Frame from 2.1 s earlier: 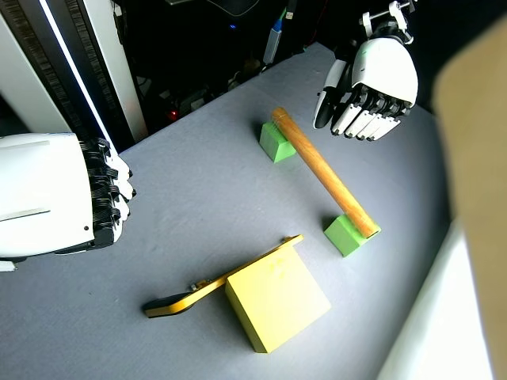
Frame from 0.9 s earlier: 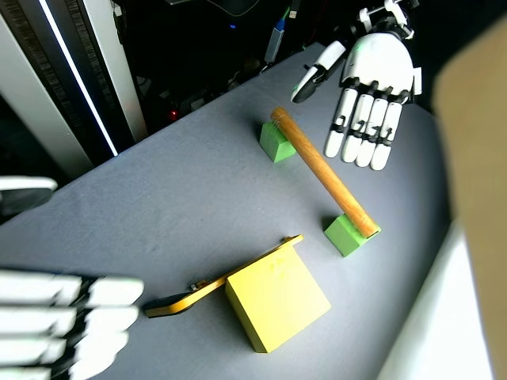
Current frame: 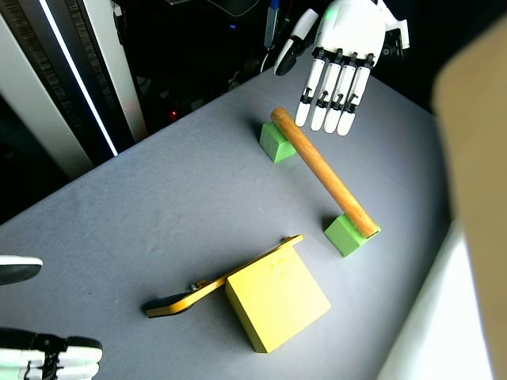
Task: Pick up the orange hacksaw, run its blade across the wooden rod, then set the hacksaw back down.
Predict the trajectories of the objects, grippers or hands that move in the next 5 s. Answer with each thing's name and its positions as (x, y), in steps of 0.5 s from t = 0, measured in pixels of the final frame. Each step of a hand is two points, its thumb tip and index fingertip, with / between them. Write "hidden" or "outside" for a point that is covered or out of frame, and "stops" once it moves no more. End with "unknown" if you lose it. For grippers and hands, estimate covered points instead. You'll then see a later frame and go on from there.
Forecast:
orange hacksaw: (217, 279) (217, 279) (217, 279) (217, 279) (217, 279) (217, 279) (217, 279) (217, 279) (217, 279) (215, 278) (202, 269)
left robot hand: (42, 264)/(102, 350) (10, 285)/(33, 378) (41, 263)/(109, 327) (62, 287)/(129, 348) (82, 312)/(149, 368) (134, 296)/(201, 345) (177, 283)/(243, 326) (184, 281)/(247, 320) (187, 279)/(247, 318) (192, 287)/(245, 314) (184, 282)/(222, 293)
right robot hand: (276, 74)/(299, 126) (273, 73)/(286, 123) (276, 70)/(282, 121) (276, 70)/(280, 121) stops

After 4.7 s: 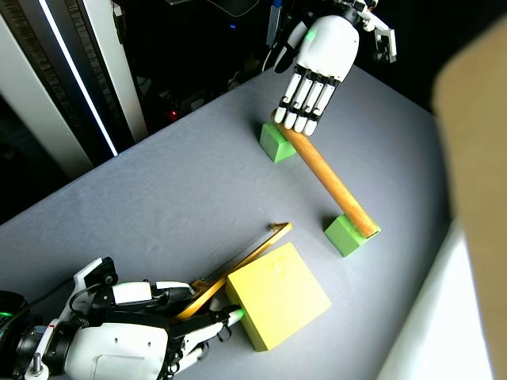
orange hacksaw: (215, 278) (194, 263) (168, 251) (152, 259) (185, 246) (245, 212) (281, 190) (284, 185) (287, 180) (293, 174) (301, 168)
left robot hand: (194, 290)/(244, 313) (177, 277)/(207, 279) (145, 263)/(170, 259) (120, 254)/(143, 258) (148, 233)/(171, 240) (206, 200)/(231, 207) (243, 179)/(268, 185) (248, 174)/(272, 179) (254, 170)/(276, 174) (260, 167)/(282, 170) (268, 166)/(289, 168)

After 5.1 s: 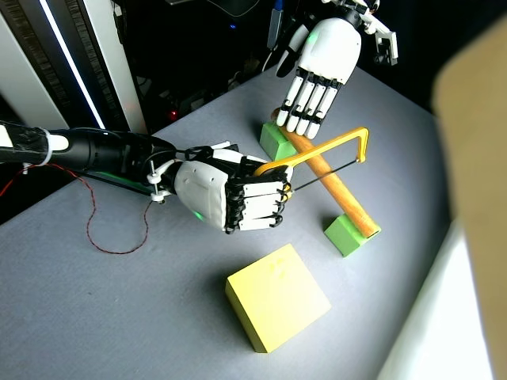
orange hacksaw: (303, 166) (306, 165) (310, 163) (314, 161) (277, 180) (279, 176) (231, 176) (188, 200) (188, 205) (183, 203) (199, 229)
left robot hand: (269, 165)/(291, 168) (275, 164)/(296, 168) (281, 163)/(301, 167) (287, 161)/(307, 167) (247, 180)/(265, 184) (241, 173)/(267, 174) (190, 161)/(219, 167) (155, 194)/(170, 200) (161, 208)/(172, 217) (155, 208)/(165, 217) (157, 192)/(165, 272)

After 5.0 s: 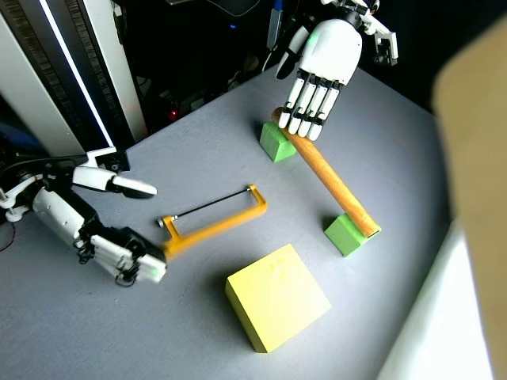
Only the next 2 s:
left robot hand: (157, 192)/(165, 272) (142, 155)/(137, 285) (159, 102)/(220, 150) (138, 180)/(183, 178) (121, 184)/(161, 175)
right robot hand: (278, 78)/(282, 128) (276, 81)/(284, 131) (267, 85)/(285, 141) (263, 85)/(283, 111) (274, 87)/(293, 99)

